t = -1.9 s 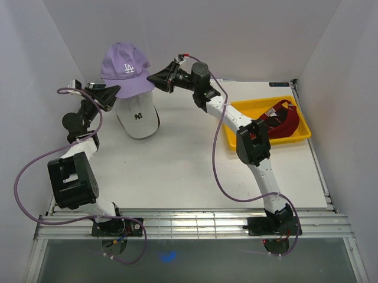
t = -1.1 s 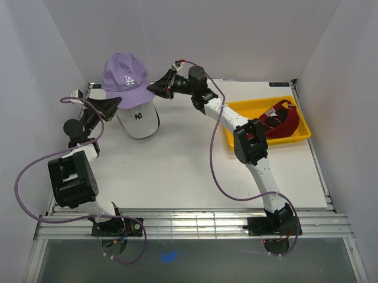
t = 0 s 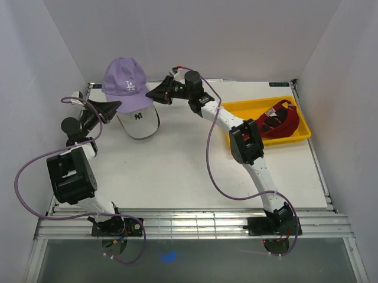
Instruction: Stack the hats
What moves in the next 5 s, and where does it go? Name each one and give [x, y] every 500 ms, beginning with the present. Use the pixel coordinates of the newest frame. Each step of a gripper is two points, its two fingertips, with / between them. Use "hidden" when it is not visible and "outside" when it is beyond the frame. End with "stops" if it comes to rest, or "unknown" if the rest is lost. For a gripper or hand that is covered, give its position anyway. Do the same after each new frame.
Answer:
purple LA cap: [126, 85] [129, 92] [129, 97] [129, 101] [131, 104] [132, 106] stops
robot's left gripper: [121, 102]/[121, 102] [125, 111]/[125, 111] [127, 117]/[127, 117] [128, 121]/[128, 121] [130, 126]/[130, 126] [131, 129]/[131, 129] [131, 130]/[131, 130] [131, 128]/[131, 128] [130, 125]/[130, 125] [131, 129]/[131, 129] [131, 130]/[131, 129]
robot's right gripper: [146, 97]/[146, 98] [148, 104]/[149, 106] [149, 107]/[150, 109] [151, 110]/[152, 112] [152, 114]/[153, 115] [153, 116]/[154, 117] [154, 118]/[155, 119] [153, 117]/[155, 118] [153, 114]/[154, 115] [154, 116]/[155, 117] [153, 118]/[156, 121]

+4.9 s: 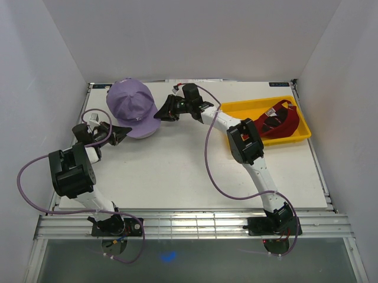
robot's left gripper: [131, 130]/[131, 130] [131, 133]/[132, 130] [127, 141]/[130, 132] [122, 135]/[126, 128] [112, 105]/[117, 99] [120, 68]/[126, 63] [122, 77]/[127, 74] [120, 79]/[124, 75] [119, 79]/[124, 75] [118, 81]/[125, 75] [117, 82]/[126, 75]
robot's right gripper: [154, 118]/[156, 120] [152, 117]/[157, 122] [152, 116]/[158, 122] [153, 117]/[159, 122] [154, 116]/[160, 121] [154, 116]/[160, 121] [154, 115]/[160, 120] [154, 116]/[160, 121] [155, 119]/[161, 125] stops

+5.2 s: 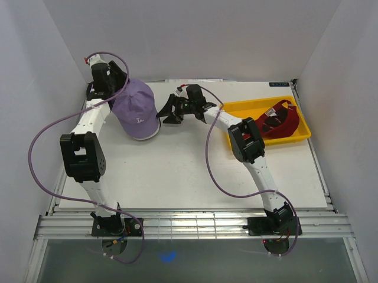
robot's left gripper: [117, 81]/[126, 75] [116, 77]/[127, 70] [112, 62]/[123, 55] [165, 60]/[176, 57] [231, 108]/[240, 111] [253, 121]/[262, 127] [258, 124]/[266, 130] [262, 129]/[270, 135] [262, 127]/[271, 133] [260, 132]/[266, 136] [267, 126]/[267, 126]
robot's right gripper: [157, 116]/[163, 122] [160, 110]/[166, 115] [176, 108]/[183, 113] [240, 93]/[247, 98] [246, 88]/[253, 93] [241, 87]/[249, 92] [240, 87]/[248, 92] stops

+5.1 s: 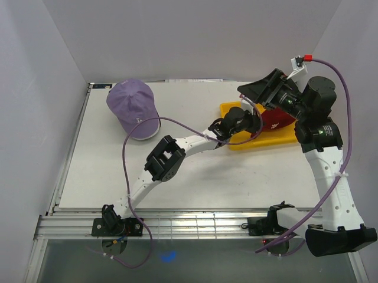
red LA cap: [274, 114] [252, 73] [172, 34] [144, 45] [140, 53] [139, 55] [140, 62] [136, 64] [130, 66] [128, 69] [128, 73]
robot's left gripper: [264, 122]/[264, 122] [238, 81]/[238, 81] [164, 45]/[164, 45] [130, 59]/[130, 59] [127, 68]/[127, 68] [125, 71]/[125, 71] [126, 78]/[126, 78] [122, 82]/[122, 82] [127, 91]/[126, 89] [123, 94]/[121, 92] [118, 95]/[118, 94]
robot's right gripper: [239, 87]/[247, 92] [243, 65]/[251, 70] [210, 55]/[216, 64] [167, 65]/[170, 75] [156, 71]/[158, 81] [152, 76]/[154, 86] [150, 80]/[151, 88] [149, 81]/[149, 83] [150, 82]/[150, 84] [149, 85]/[149, 87] [150, 86]/[150, 87]

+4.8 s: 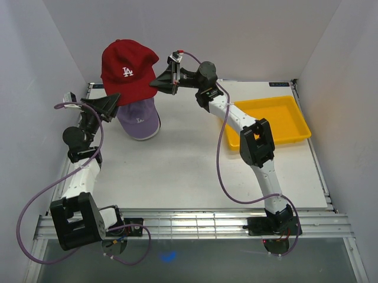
red LA cap: [129, 71] [126, 75] [127, 85] [128, 93] [129, 94] [129, 91] [129, 88] [131, 99] [131, 104] stops
robot's left gripper: [120, 95]/[118, 93] [118, 97]/[118, 97] [121, 109]/[121, 109] [125, 115]/[125, 115] [127, 119]/[127, 119] [126, 114]/[126, 114] [125, 107]/[125, 107] [129, 123]/[129, 123] [130, 129]/[130, 129] [131, 132]/[131, 132] [133, 131]/[133, 130]
robot's right gripper: [150, 85]/[150, 86] [149, 88]/[149, 89] [148, 97]/[148, 98] [150, 105]/[150, 107] [151, 104]/[152, 110] [151, 102]/[151, 105] [150, 94]/[151, 98] [152, 108]/[153, 112] [152, 110]/[153, 114] [153, 113]/[154, 117] [155, 113]/[156, 116]

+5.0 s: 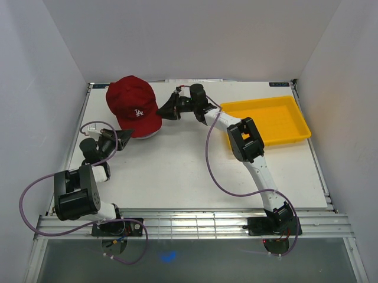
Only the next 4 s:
robot's left gripper: [133, 131]/[133, 131] [134, 132]/[134, 132] [135, 135]/[135, 134] [136, 143]/[137, 138] [138, 153]/[139, 147] [138, 153]/[139, 148] [135, 148]/[137, 143] [134, 139]/[137, 135] [145, 135]/[149, 133]
robot's right gripper: [156, 113]/[157, 117] [157, 113]/[158, 116] [157, 115]/[158, 118] [157, 115]/[158, 118] [157, 113]/[159, 119] [158, 113]/[162, 119] [161, 113]/[165, 120] [169, 114]/[174, 119] [204, 114]/[213, 116]

